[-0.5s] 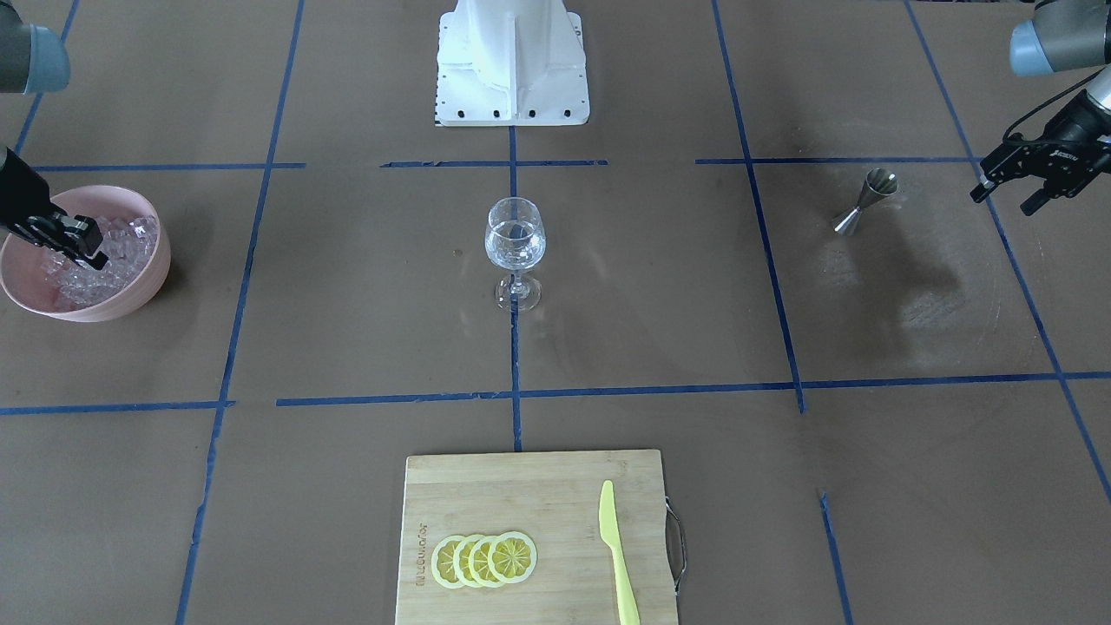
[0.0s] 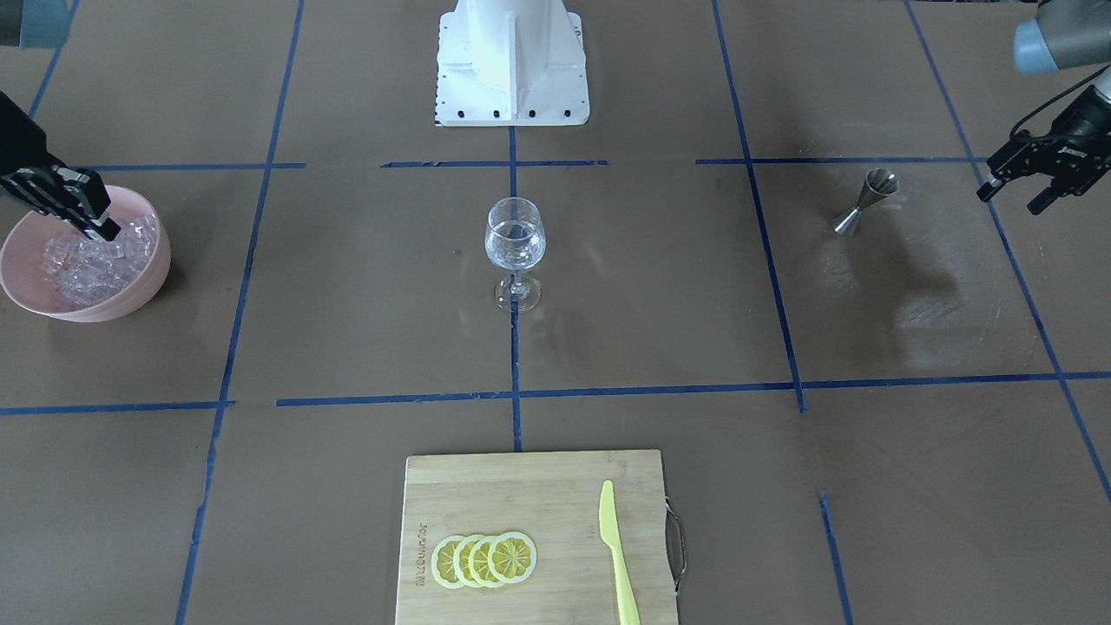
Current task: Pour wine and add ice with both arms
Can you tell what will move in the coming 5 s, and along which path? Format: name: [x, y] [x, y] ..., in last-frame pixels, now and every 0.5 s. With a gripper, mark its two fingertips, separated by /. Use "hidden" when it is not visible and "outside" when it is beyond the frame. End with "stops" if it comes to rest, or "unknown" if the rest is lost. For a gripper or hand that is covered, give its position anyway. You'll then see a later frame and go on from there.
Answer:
clear ice cube: [102, 234] [231, 213] [359, 192] [462, 181] [500, 197] [523, 212] [519, 227] [516, 242] stops
robot's left gripper: [1030, 211]/[983, 199] [1051, 217]/[999, 203] outside/[1055, 229] outside/[1109, 243] outside/[1109, 236] outside/[1109, 235] outside/[1109, 234] outside outside/[1107, 221] outside outside
robot's right gripper: [109, 232]/[95, 231] [246, 221]/[233, 219] [397, 197]/[384, 194] [481, 174]/[467, 171] [525, 194]/[511, 191] [535, 207]/[521, 204] [534, 206]/[497, 197] [464, 207]/[408, 193] [247, 259]/[181, 244] [22, 277]/outside outside

